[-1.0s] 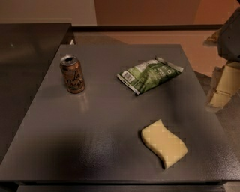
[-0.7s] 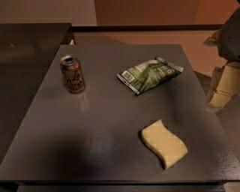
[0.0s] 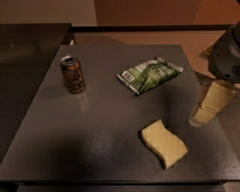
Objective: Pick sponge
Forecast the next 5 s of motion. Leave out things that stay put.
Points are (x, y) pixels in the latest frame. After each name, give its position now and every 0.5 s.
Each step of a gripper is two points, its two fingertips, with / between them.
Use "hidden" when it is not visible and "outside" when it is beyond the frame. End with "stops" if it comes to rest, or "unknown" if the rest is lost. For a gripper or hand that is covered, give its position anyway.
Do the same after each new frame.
yellow sponge: (164, 144) (164, 144) (164, 144) (164, 144) (164, 144) (163, 140) (161, 132) (146, 115) (132, 97) (116, 88) (104, 87)
robot gripper: (195, 124)/(201, 56) (180, 142)/(190, 76) (169, 159)/(180, 94) (165, 168)/(173, 104) (162, 173)/(170, 109) (159, 162)/(165, 119) (157, 146)/(164, 122) (143, 128)/(149, 105) (130, 111)/(135, 88) (114, 100)/(119, 79) (101, 97)/(106, 78)

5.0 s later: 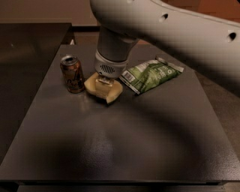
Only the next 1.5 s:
yellow sponge: (104, 87) (100, 91) (97, 94) (95, 96)
robot gripper: (101, 97)/(106, 78) (97, 101)/(103, 81) (93, 104)/(100, 85) (91, 107)/(98, 87)

